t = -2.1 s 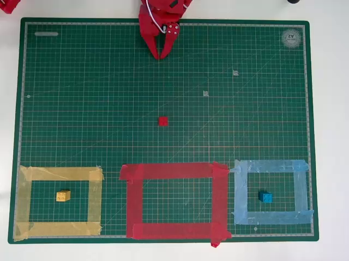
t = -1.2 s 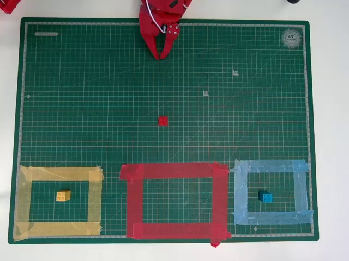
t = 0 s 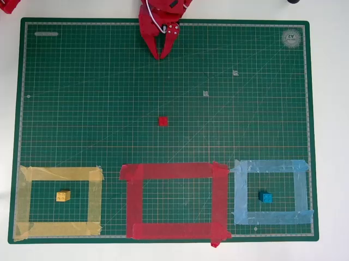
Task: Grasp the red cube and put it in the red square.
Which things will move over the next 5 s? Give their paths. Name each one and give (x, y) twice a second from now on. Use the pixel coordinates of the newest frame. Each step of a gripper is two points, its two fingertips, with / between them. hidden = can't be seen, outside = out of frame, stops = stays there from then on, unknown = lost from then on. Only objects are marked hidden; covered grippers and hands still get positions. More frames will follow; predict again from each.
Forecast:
red gripper: (158, 58)/(161, 58) (155, 65)/(159, 65) (153, 72)/(157, 72) (155, 86)/(160, 86) (159, 102)/(164, 102) (162, 115)/(167, 115) (162, 108)/(167, 107) (162, 106)/(168, 105) (162, 105)/(173, 105) (160, 112)/(178, 113) (157, 117)/(174, 118)

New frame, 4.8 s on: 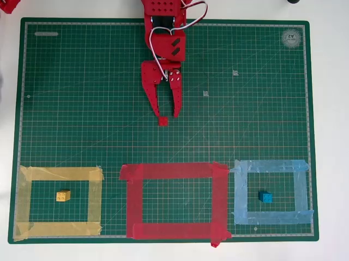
red cube: (163, 121) (163, 122) (163, 122) (160, 122) (159, 122) (162, 157) (186, 181) (178, 187) (172, 191) (170, 190) (167, 189)
red gripper: (158, 116)/(176, 117) (156, 119)/(173, 119) (153, 123)/(171, 125) (153, 123)/(167, 125) (153, 123)/(165, 125) (156, 158)/(169, 159) (180, 183)/(192, 183) (172, 189)/(184, 189) (166, 192)/(178, 193) (164, 192)/(176, 193) (161, 190)/(173, 191)

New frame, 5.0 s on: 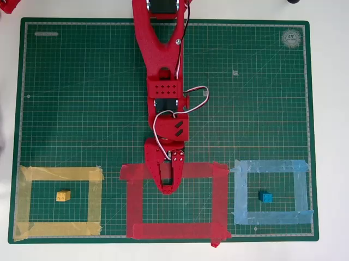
red gripper: (161, 190)/(173, 191) (161, 188)/(173, 189) (162, 188)/(174, 188) (163, 188)/(175, 188) (163, 189)/(177, 189) (164, 186)/(181, 186) (162, 168)/(179, 168) (158, 128)/(168, 127) (156, 91)/(160, 91) (158, 72)/(162, 72) (158, 64)/(162, 64)

